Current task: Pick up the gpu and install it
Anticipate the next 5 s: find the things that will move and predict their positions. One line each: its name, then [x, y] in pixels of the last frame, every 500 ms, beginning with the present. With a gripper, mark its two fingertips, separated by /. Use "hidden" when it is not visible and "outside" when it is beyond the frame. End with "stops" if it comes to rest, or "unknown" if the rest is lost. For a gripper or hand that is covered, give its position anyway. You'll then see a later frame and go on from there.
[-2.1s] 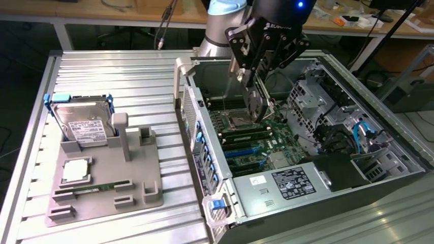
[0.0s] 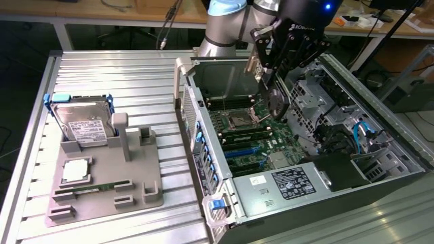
graphics card: [270, 88] [272, 88] [274, 88] [276, 88] [276, 88] [275, 87] [276, 87] [276, 87] [276, 86] [279, 85] [285, 82]
gripper: [277, 82]/[268, 82] [279, 81]/[271, 82] [280, 81]/[272, 82] [282, 81]/[273, 81] [282, 81]/[274, 81] [281, 80]/[273, 80] [281, 79]/[273, 79] [281, 78]/[273, 78] [282, 78]/[274, 78] [291, 77]/[284, 78] [291, 77]/[284, 78]

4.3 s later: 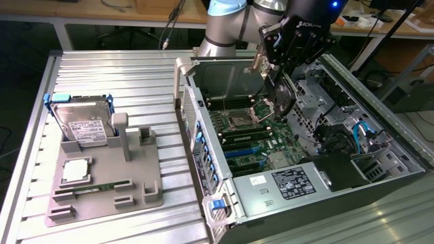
graphics card: [277, 86] [283, 83] [285, 82] [285, 82] [285, 81] [285, 81] [285, 80] stops

